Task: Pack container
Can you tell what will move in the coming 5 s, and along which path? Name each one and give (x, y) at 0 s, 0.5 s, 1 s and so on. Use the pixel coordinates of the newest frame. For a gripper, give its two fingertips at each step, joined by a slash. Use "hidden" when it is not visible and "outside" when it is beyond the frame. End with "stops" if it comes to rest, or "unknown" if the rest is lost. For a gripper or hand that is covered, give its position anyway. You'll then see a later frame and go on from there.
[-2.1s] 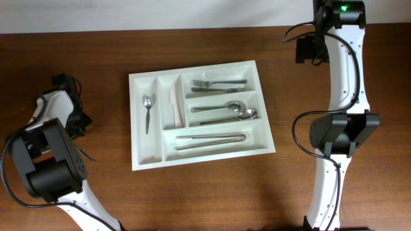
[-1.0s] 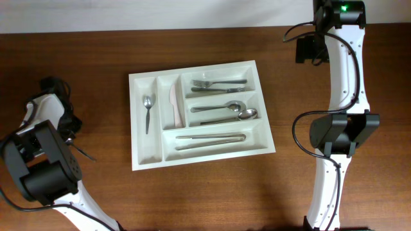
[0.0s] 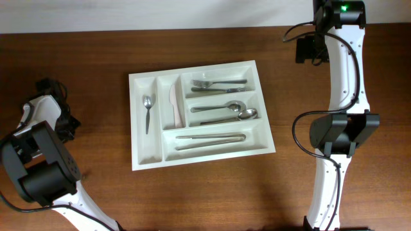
small metal teaspoon: (68, 172) (71, 191) (71, 191) (71, 191) hidden hidden hidden hidden hidden hidden hidden
robot's left gripper: (61, 143)/(62, 142) (61, 145)/(66, 141) (53, 151)/(57, 146) (69, 185)/(72, 179) (79, 206)/(80, 198) (74, 193)/(80, 183) (84, 193)/(91, 186) (81, 195)/(95, 184) (81, 197)/(93, 187) (76, 199)/(89, 189) (80, 199)/(88, 193)

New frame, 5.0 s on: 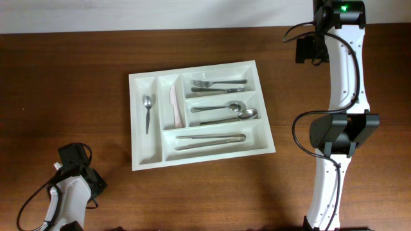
small metal teaspoon: hidden (62, 193) hidden hidden hidden hidden hidden hidden hidden (150, 115) (150, 115)
robot's left gripper: (80, 199)/(88, 193) (82, 195)/(82, 195) (78, 187)/(78, 187) (94, 116)/(94, 116) (160, 115)/(160, 115) (160, 117)/(160, 117) (158, 116)/(158, 116) (152, 120)/(152, 120) (141, 120)/(150, 124) (136, 106)/(152, 113) (87, 78)/(120, 76)

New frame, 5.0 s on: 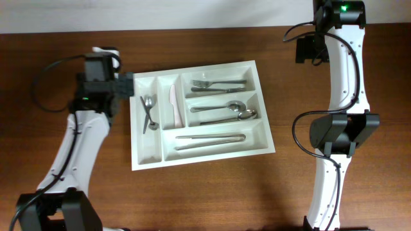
robot's left gripper: (87, 78)/(120, 76) (54, 87)/(87, 75) (55, 87)/(87, 75) (51, 88)/(84, 76) (41, 93)/(76, 80) (6, 95)/(49, 70) (62, 116)/(107, 108) (79, 140)/(118, 134) (85, 147)/(122, 140) (91, 151)/(126, 144) (91, 151)/(126, 144)

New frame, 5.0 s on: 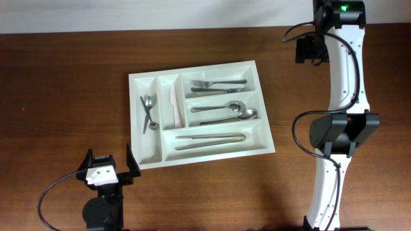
robot's right gripper: (304, 61)/(338, 61) (304, 61)/(338, 61) (304, 61)/(338, 61) (304, 64)/(338, 64) (345, 44)/(391, 51) (327, 106)/(369, 114) (303, 142)/(338, 146) (299, 151)/(333, 154) (290, 161)/(322, 164) (290, 164)/(321, 167) (289, 166)/(321, 169)

